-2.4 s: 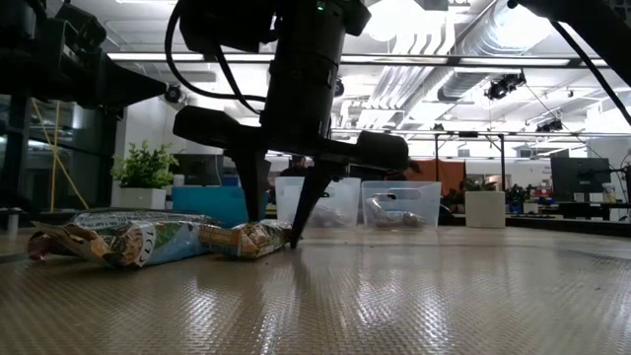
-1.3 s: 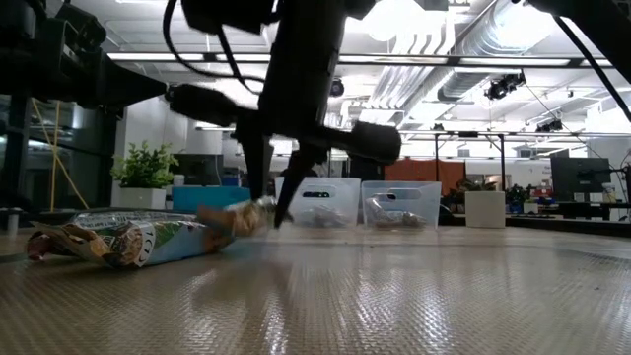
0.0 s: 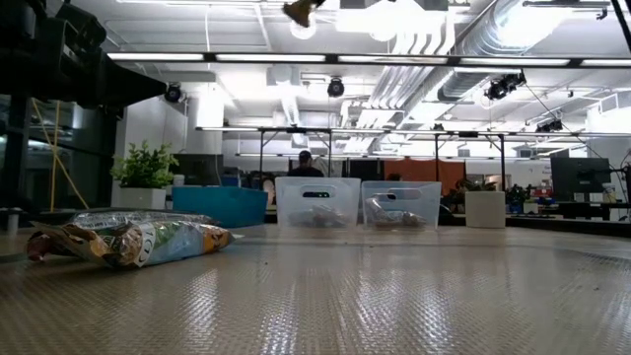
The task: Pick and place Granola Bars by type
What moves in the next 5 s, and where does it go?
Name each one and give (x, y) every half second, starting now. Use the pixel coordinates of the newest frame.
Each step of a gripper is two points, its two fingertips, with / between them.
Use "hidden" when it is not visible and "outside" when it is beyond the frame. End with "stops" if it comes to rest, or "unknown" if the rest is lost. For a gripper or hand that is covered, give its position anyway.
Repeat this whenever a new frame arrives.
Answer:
small green and tan granola bar: (304, 6) (346, 77) (388, 148) (399, 182) (402, 204) (403, 211) stops
robot's right gripper: (302, 6)/(307, 9) (347, 53)/(351, 55) (381, 137)/(385, 137) (397, 190)/(401, 190) (391, 195)/(395, 196) (384, 195)/(397, 197) (379, 138)/(393, 143) (335, 49)/(348, 65) outside outside outside

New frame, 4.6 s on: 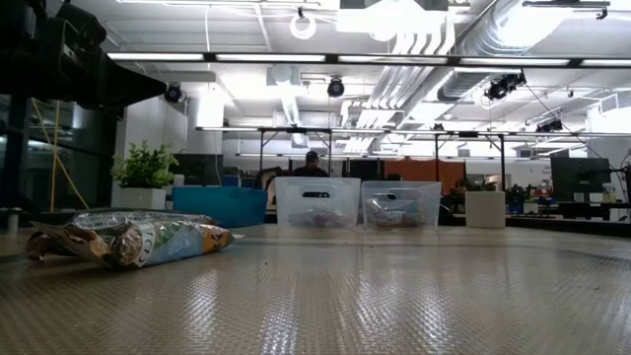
light blue and orange Clif bar: (140, 243) (140, 243) (140, 243) (140, 243) (140, 242) (139, 242) (139, 242) (139, 241) (138, 234) (134, 191) (129, 83)
robot's right gripper: outside outside (120, 72)/(162, 99) (175, 146)/(219, 165) (157, 214)/(200, 235) (162, 224)/(204, 244) (160, 236)/(202, 256) (172, 244)/(197, 256) (176, 233)/(194, 241) (169, 219)/(186, 227) (171, 115)/(180, 122)

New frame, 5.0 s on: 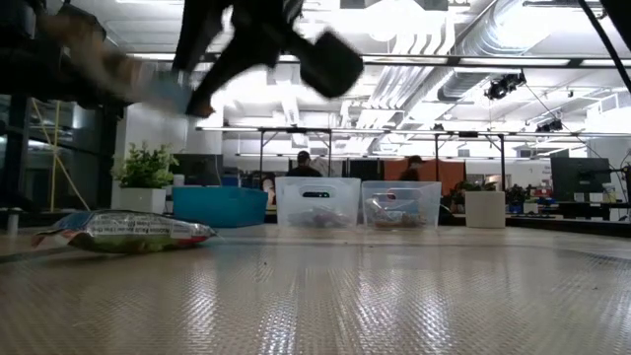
light blue and orange Clif bar: (128, 76) hidden hidden hidden (386, 70) (395, 153) (397, 182) (397, 192) (397, 201) stops
robot's right gripper: (172, 104)/(182, 111) outside outside outside (380, 59)/(384, 59) (389, 151)/(392, 151) (389, 179)/(393, 179) (388, 179)/(392, 179) (380, 176)/(391, 179) (338, 125)/(350, 132) outside

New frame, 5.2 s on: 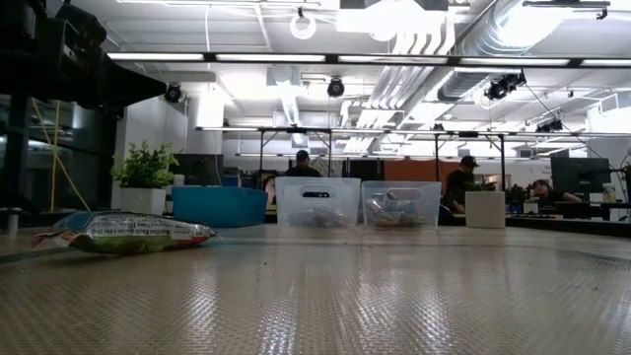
robot's left gripper: (163, 90)/(163, 90) (163, 90)/(163, 90) (163, 89)/(163, 89) (163, 88)/(163, 88) (163, 88)/(163, 88) (163, 89)/(163, 89) (163, 91)/(163, 91) (163, 90)/(163, 90) (163, 91)/(163, 91) (164, 69)/(164, 69) outside
robot's right gripper: outside outside outside outside outside/(479, 15) (491, 36)/(489, 50) (494, 55)/(494, 56) (488, 48)/(488, 48) (491, 93)/(491, 93) (498, 103)/(498, 103) (498, 102)/(498, 102)

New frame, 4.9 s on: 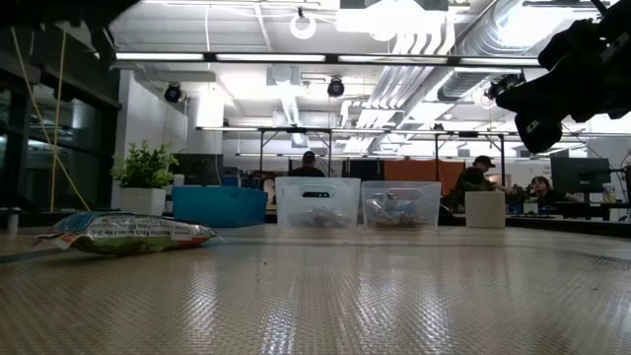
green, blue and red granola bar: (126, 232) (126, 232) (126, 232) (126, 232) (126, 232) (126, 232) (126, 232) (126, 233) (126, 235) (127, 234) (154, 202)
robot's left gripper: outside outside outside (186, 36)/(186, 36) (161, 120)/(161, 120) (135, 153)/(166, 142) (112, 199)/(147, 194) (120, 204)/(155, 198) (122, 232)/(159, 227) (119, 239)/(138, 238) (148, 208)/(160, 205)

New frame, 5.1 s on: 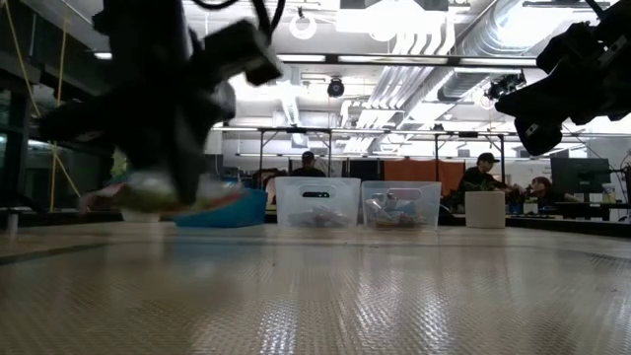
green, blue and red granola bar: (161, 194) hidden hidden hidden (339, 81) (297, 151) (303, 159) (310, 168) (317, 177) (319, 199) (320, 208)
robot's left gripper: (167, 193)/(179, 189) (303, 39)/(310, 24) outside outside (340, 82)/(342, 76) (294, 152)/(299, 148) (288, 161)/(293, 157) (307, 157)/(312, 155) (312, 178)/(317, 176) (311, 179)/(321, 175) (322, 164)/(338, 156)

